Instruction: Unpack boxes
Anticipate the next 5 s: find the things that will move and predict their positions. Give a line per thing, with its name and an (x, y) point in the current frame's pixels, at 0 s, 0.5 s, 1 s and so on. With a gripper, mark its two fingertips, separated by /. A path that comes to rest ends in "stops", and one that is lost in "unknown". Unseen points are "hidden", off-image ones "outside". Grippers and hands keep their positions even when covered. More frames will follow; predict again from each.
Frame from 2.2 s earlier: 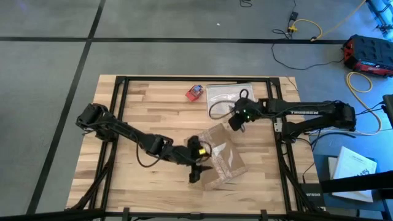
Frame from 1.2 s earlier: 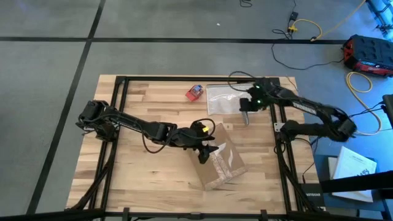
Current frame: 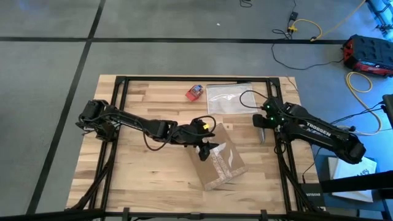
robot's left gripper: (215, 135)/(219, 144) (216, 137)/(219, 146) (206, 139)/(209, 148) (203, 145)/(206, 155) (203, 147)/(205, 156) stops
robot's right gripper: (258, 127)/(260, 127) (259, 126)/(262, 127) (258, 115)/(263, 115) (246, 113)/(252, 112) (239, 125)/(239, 120) (231, 140)/(229, 133) (221, 154)/(220, 147) (215, 154)/(217, 148) (217, 162)/(215, 153) (215, 168)/(211, 161) (222, 159)/(217, 153)

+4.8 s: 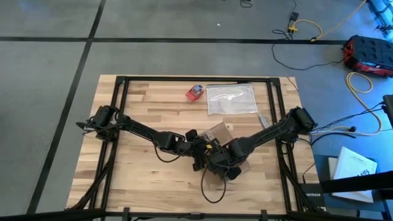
brown cardboard box: (219, 155) (219, 155) (219, 155) (219, 154) (222, 153) (222, 152) (222, 152) (223, 151) (225, 145) stops
robot's right gripper: (220, 163)/(215, 157) (227, 156)/(223, 149) (223, 167)/(225, 159) (220, 165)/(222, 157) (228, 154)/(231, 146) (223, 160)/(225, 152) (219, 164)/(221, 157) (227, 154)/(229, 147) (233, 144)/(235, 137) (233, 140)/(235, 133) (238, 142)/(241, 134)

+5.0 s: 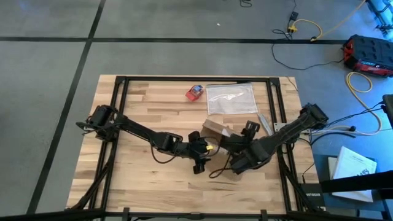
robot's left gripper: (210, 150)/(211, 160) (213, 148)/(214, 158) (219, 143)/(219, 155) (212, 152)/(211, 163) (213, 142)/(213, 152) (212, 144)/(213, 153) (212, 144)/(213, 153) (213, 137)/(213, 146) (216, 137)/(218, 145) (213, 149)/(214, 156) (216, 148)/(217, 155)
robot's right gripper: (238, 142)/(241, 134) (236, 168)/(239, 160) (236, 171)/(240, 165) (240, 167)/(244, 166) (240, 160)/(245, 157) (239, 160)/(243, 156) (239, 159)/(243, 156) (239, 161)/(244, 157) (239, 161)/(244, 157) (240, 161)/(245, 156) (239, 166)/(244, 161)

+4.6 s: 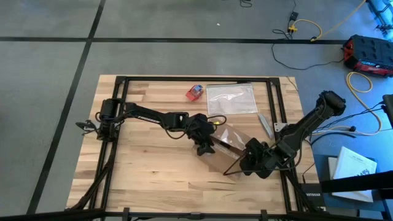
brown cardboard box: (223, 150) (222, 151) (220, 152) (219, 152) (210, 149) stops
robot's left gripper: (213, 150)/(214, 156) (217, 148)/(218, 154) (218, 147)/(219, 153) (219, 147)/(221, 152) (229, 144)/(229, 150) (229, 143)/(230, 149) (221, 145)/(218, 155) (211, 137)/(211, 146) (207, 129)/(208, 139) stops
robot's right gripper: (240, 161)/(245, 156) (238, 168)/(242, 163) (234, 172)/(238, 168) (231, 175)/(234, 171) (228, 174)/(230, 169) (224, 173)/(224, 167) (224, 166)/(222, 157) (218, 160)/(216, 151) (217, 160)/(213, 152) (216, 156)/(213, 149) (220, 154)/(217, 146)

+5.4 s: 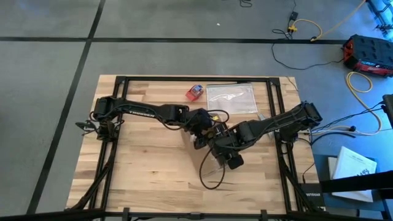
brown cardboard box: (208, 148) (208, 148) (208, 148) (208, 148) (208, 149) (207, 152) (207, 154) (203, 154) (201, 157) (201, 157) (199, 159)
robot's left gripper: (208, 130)/(209, 139) (207, 129)/(209, 138) (207, 123)/(209, 132) (205, 122)/(210, 130) (204, 126)/(208, 134) (201, 130)/(205, 138) (201, 136)/(205, 144) (197, 141)/(201, 150) (193, 148)/(196, 157) (192, 152)/(195, 161) (193, 150)/(194, 160)
robot's right gripper: (223, 152)/(219, 145) (226, 149)/(222, 141) (226, 148)/(223, 140) (223, 148)/(220, 140) (221, 155)/(216, 147) (225, 150)/(220, 143) (226, 148)/(221, 141) (224, 140)/(220, 133) stops

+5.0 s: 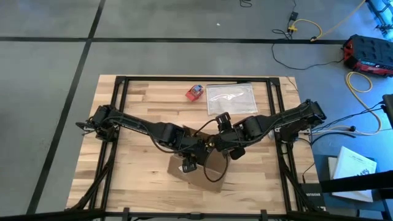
brown cardboard box: (199, 159) (198, 160) (195, 171) (196, 171) (196, 171) (196, 171) (196, 171) (197, 170) (200, 161) (203, 152) (204, 148)
robot's left gripper: (193, 150)/(194, 160) (192, 154)/(193, 164) (191, 154)/(192, 164) (191, 152)/(192, 163) (201, 141)/(201, 151) (203, 141)/(204, 150) (203, 145)/(202, 154) (204, 145)/(202, 154) (204, 141)/(204, 144) (204, 124)/(204, 127) (203, 121)/(204, 124)
robot's right gripper: (222, 139)/(219, 131) (222, 138)/(220, 130) (227, 140)/(224, 132) (230, 137)/(230, 129) (232, 169)/(229, 160) (235, 178)/(231, 170) (230, 179)/(227, 171) (229, 178)/(227, 170) (229, 178)/(226, 170) (219, 148)/(221, 140) (218, 146)/(219, 138)

